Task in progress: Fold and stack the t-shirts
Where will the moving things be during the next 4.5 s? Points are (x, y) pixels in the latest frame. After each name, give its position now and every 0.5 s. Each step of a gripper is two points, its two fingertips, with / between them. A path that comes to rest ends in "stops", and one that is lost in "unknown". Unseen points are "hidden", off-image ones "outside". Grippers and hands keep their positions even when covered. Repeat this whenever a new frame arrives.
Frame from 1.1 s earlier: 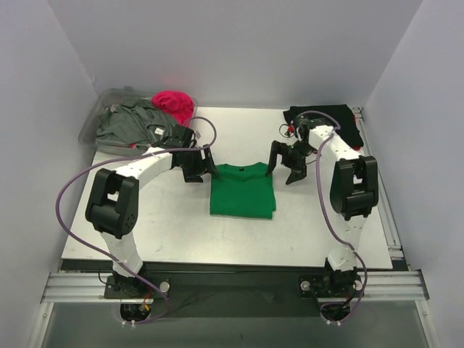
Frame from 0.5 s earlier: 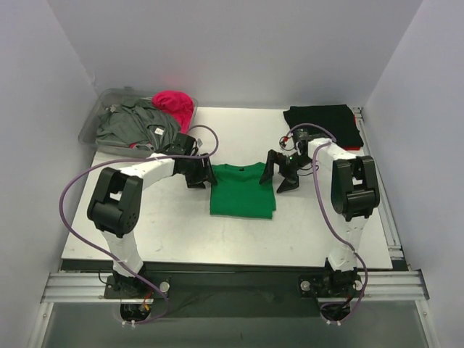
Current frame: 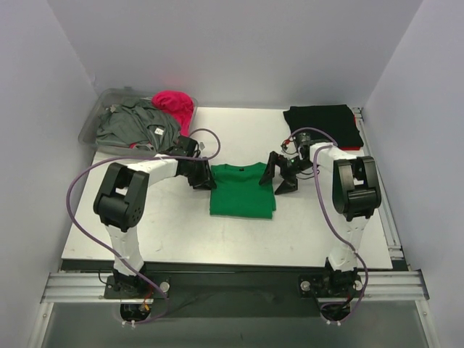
green folded t-shirt: (243, 191) (242, 190) (241, 189) (262, 175) (276, 158) (291, 142) (305, 125) (311, 121) (312, 129) (312, 129)
robot's left gripper: (211, 188)/(216, 186) (214, 188)/(214, 188) (211, 188)/(220, 185) (205, 185)/(215, 182) (198, 195)/(209, 192) (192, 203)/(203, 199) (185, 208)/(197, 203) (183, 210)/(195, 205) (182, 212)/(194, 207) (179, 206)/(192, 201)
robot's right gripper: (259, 184)/(275, 193) (249, 186)/(263, 193) (257, 189)/(259, 190) (278, 164)/(281, 164) (295, 150)/(298, 150) (303, 136)/(306, 136) (314, 114)/(317, 114) (322, 110)/(325, 110) (324, 106)/(350, 107) (306, 121)/(333, 119)

